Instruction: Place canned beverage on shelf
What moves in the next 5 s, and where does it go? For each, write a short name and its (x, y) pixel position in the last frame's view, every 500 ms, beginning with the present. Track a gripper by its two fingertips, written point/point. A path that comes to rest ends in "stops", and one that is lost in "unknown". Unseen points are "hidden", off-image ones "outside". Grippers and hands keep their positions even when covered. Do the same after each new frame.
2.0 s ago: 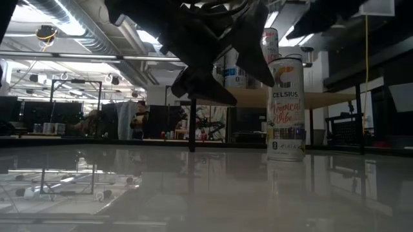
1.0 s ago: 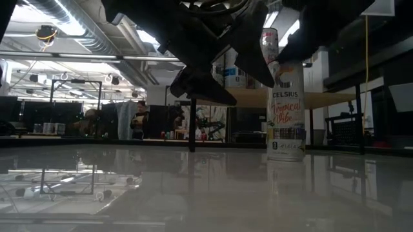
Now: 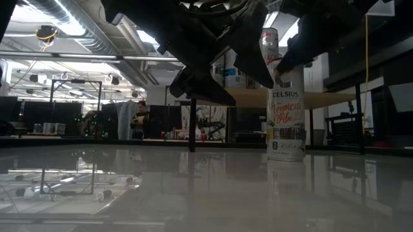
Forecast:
Celsius Tropical Vibe can: (286, 109) (289, 106) (300, 86) (305, 40) (307, 27) (300, 41) (294, 55) (289, 64) (288, 66) (286, 68) (285, 69)
robot's right gripper: (278, 72)/(274, 77) (278, 72)/(275, 78) (287, 52)/(281, 59) outside/(288, 3) outside/(298, 0) (291, 14)/(288, 20) (284, 35)/(280, 41) (279, 45)/(275, 50) (278, 48)/(275, 52) stops

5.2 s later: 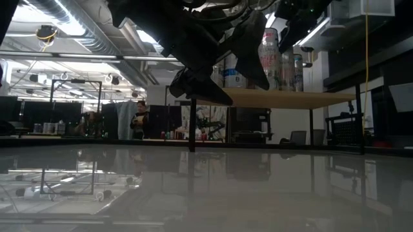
Celsius Tropical Vibe can: hidden hidden hidden hidden hidden hidden hidden hidden hidden (80, 111) (182, 69)
robot's left gripper: (232, 102)/(267, 88) (232, 102)/(267, 88) (235, 89)/(268, 68) (183, 52)/(210, 14) outside outside outside outside outside (39, 136)/(72, 122) (194, 76)/(218, 65)
robot's right gripper: (278, 51)/(274, 55) (279, 50)/(275, 54) (288, 23)/(285, 31) outside outside outside outside/(242, 10) outside/(243, 10) outside/(244, 12) outside/(257, 22) (247, 19)/(246, 45)

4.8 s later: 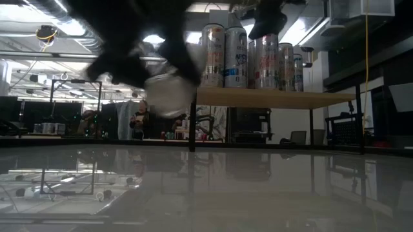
Celsius Tropical Vibe can: (165, 80) (206, 52) (209, 43) (212, 35) (217, 24) (223, 22) (232, 21) (268, 14) (316, 2) (327, 38) (324, 69)
robot's left gripper: (165, 99)/(191, 86) (201, 60)/(224, 52) (203, 54)/(226, 44) (208, 49)/(231, 35) (214, 37)/(238, 22) (218, 36)/(245, 19) (223, 41)/(253, 22) (237, 45)/(267, 21) (237, 48)/(267, 26) (236, 53)/(265, 33) (242, 64)/(269, 44)
robot's right gripper: (265, 4)/(252, 36) (223, 10)/(229, 36) (207, 1)/(218, 27) outside/(216, 24) outside/(210, 22) outside/(206, 16) outside/(205, 14) outside/(225, 4) outside outside/(296, 1) (321, 37)/(295, 54)

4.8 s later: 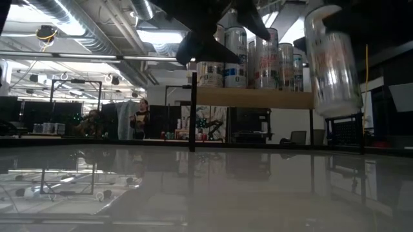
Celsius Tropical Vibe can: (332, 61) (312, 81) (292, 93) (287, 104) stops
robot's left gripper: (241, 59)/(268, 39) (240, 68)/(267, 50) (231, 83)/(258, 70) (231, 86)/(258, 72) (231, 86)/(257, 73) (231, 87)/(257, 73) (230, 87)/(257, 74) (227, 90)/(253, 79) (220, 96)/(245, 88) stops
robot's right gripper: (320, 20)/(296, 40) (306, 47)/(281, 59) (285, 57)/(263, 67) (278, 71)/(257, 79) (277, 72)/(256, 79) (283, 72)/(253, 82) (274, 45)/(246, 66) (261, 2)/(242, 33) outside/(255, 21) outside/(267, 25) (263, 43)/(276, 60)

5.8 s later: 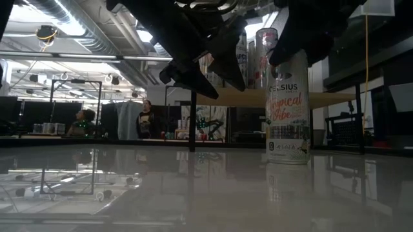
Celsius Tropical Vibe can: (288, 105) (288, 105) (286, 105) (299, 92) (321, 62) (329, 29) (320, 22) (308, 40) (299, 58) (294, 59) (292, 59)
robot's right gripper: (270, 66)/(279, 81) (269, 66)/(279, 80) (272, 70)/(278, 78) (283, 67)/(286, 75) (303, 25)/(298, 42) outside/(323, 12) outside (303, 16)/(297, 23) (292, 38)/(288, 44) (288, 41)/(284, 47) (287, 43)/(283, 49)

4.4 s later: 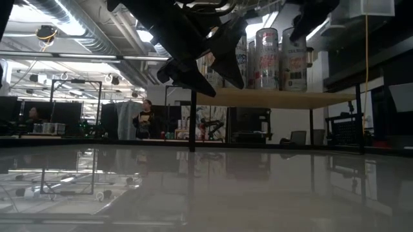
robot's left gripper: (216, 94)/(241, 87) (215, 94)/(241, 87) (215, 94)/(241, 87) (215, 94)/(241, 87) (216, 94)/(241, 87) (210, 75)/(234, 62) (94, 65)/(121, 44) outside outside outside outside
robot's right gripper: (290, 40)/(286, 45) (287, 43)/(283, 49) (288, 45)/(284, 50) (287, 46)/(282, 52) (281, 20)/(278, 27) outside outside outside outside outside outside

